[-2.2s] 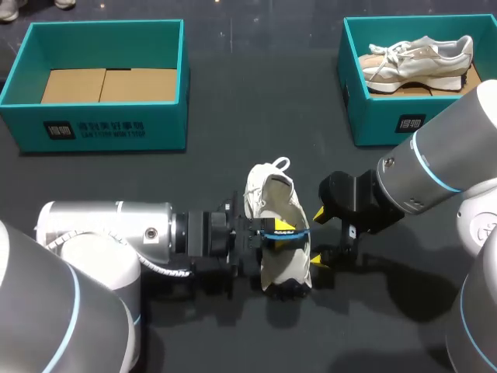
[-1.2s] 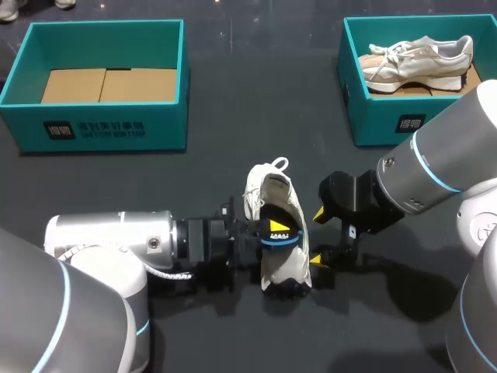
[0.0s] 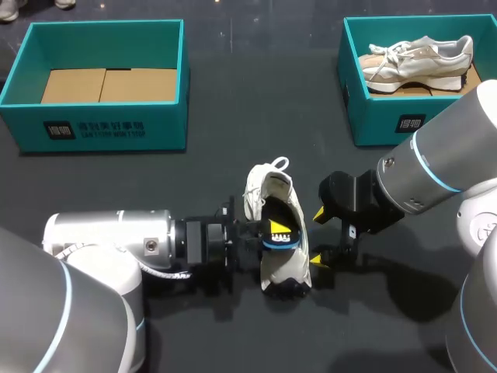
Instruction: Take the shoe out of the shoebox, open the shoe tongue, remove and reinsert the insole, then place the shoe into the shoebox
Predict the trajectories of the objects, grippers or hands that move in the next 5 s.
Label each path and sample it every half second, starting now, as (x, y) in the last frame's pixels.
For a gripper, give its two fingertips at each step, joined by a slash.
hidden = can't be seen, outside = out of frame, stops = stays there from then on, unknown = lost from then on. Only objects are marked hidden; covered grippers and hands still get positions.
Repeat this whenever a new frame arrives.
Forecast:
robot's left gripper: (289, 234)/(289, 237) (290, 229)/(290, 232) (292, 223)/(292, 235) (286, 231)/(286, 234) (288, 228)/(288, 230) (293, 223)/(293, 237) (292, 235)/(292, 237) (293, 232)/(293, 234) (294, 229)/(293, 237) (289, 235)/(287, 245) (282, 237)/(279, 247)

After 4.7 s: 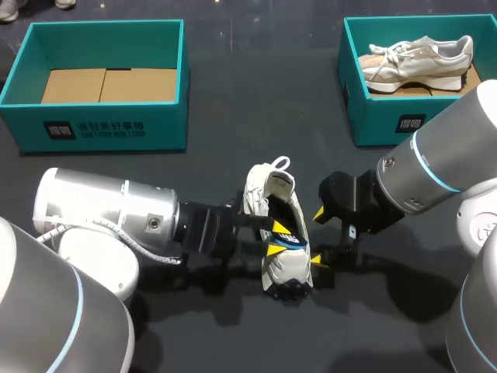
robot's left gripper: (288, 235)/(285, 246) (276, 238)/(272, 249) (253, 238)/(248, 249) (229, 235)/(222, 246) (202, 218)/(193, 227) (184, 195)/(184, 195) (186, 191)/(186, 191) (203, 182)/(203, 182) (225, 197)/(225, 197) (246, 219)/(246, 219) (267, 230)/(267, 230)
robot's right gripper: (314, 264)/(317, 226) (314, 264)/(317, 226) (318, 263)/(321, 226) (348, 262)/(352, 225) (362, 260)/(367, 224) (363, 260)/(367, 223) (363, 260)/(367, 224) (363, 260)/(367, 223) (377, 259)/(382, 223) (398, 253)/(401, 216) (399, 254)/(402, 217)

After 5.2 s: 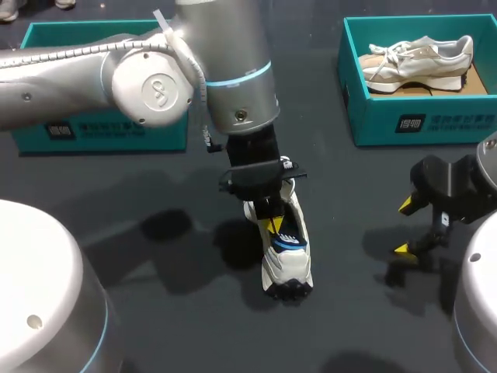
robot's left gripper: (274, 230)/(273, 230) (284, 244)/(284, 244) (287, 248)/(286, 248) (290, 244)/(290, 244) (287, 252)/(287, 252) (287, 263)/(287, 263) (295, 252)/(295, 252) (291, 268)/(291, 268) (294, 252)/(294, 252) (292, 272)/(292, 272) (294, 250)/(294, 251)

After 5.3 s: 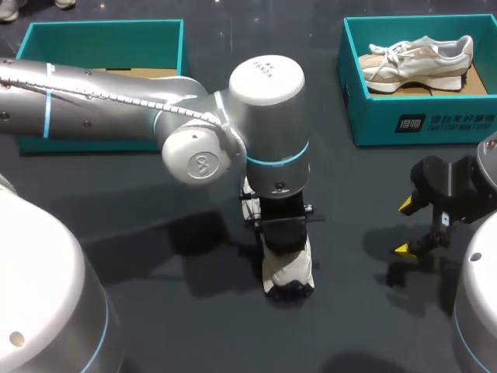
robot's left gripper: (289, 254)/(289, 254) (290, 242)/(290, 242) (284, 227)/(284, 227) (284, 223)/(283, 223) (295, 220)/(264, 225) (303, 212)/(260, 220) (301, 203)/(258, 212) (286, 176)/(250, 184) (270, 145)/(251, 150) (275, 152)/(260, 155) (281, 187)/(269, 189)

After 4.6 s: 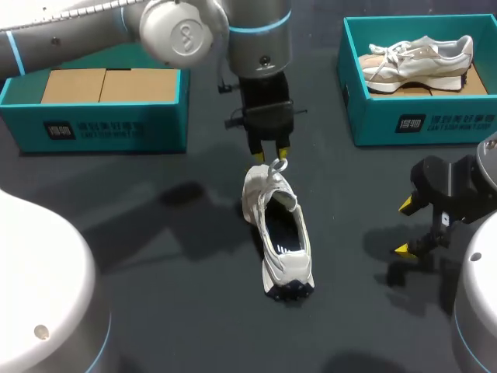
robot's left gripper: (276, 157)/(262, 160) (281, 193)/(269, 196) (287, 202)/(275, 205) (288, 224)/(276, 227) (284, 209)/(257, 218) (294, 201)/(249, 215) (277, 201)/(244, 232) (276, 221)/(257, 262) (275, 223)/(270, 270) (280, 231)/(286, 277) (284, 244)/(293, 289)

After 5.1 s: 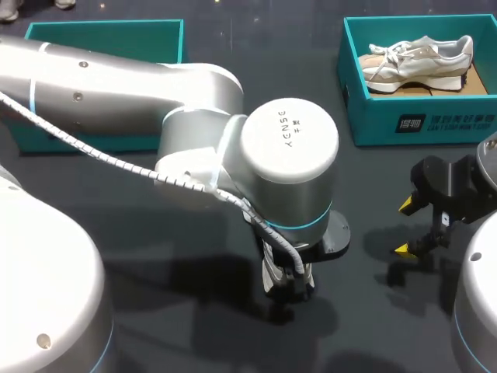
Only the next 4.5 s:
white sneaker: (277, 229) (277, 229) (277, 226) (277, 222) (277, 218) (267, 194) (254, 167) (241, 140) (213, 99) (197, 78)
robot's left gripper: (287, 250)/(297, 295) (293, 259)/(304, 300) (291, 263)/(302, 294) (291, 267)/(299, 292) (294, 278)/(296, 286) (296, 280)/(298, 287) (278, 248)/(279, 255) (254, 201)/(255, 208) (211, 138)/(211, 144) (202, 135)/(203, 141)

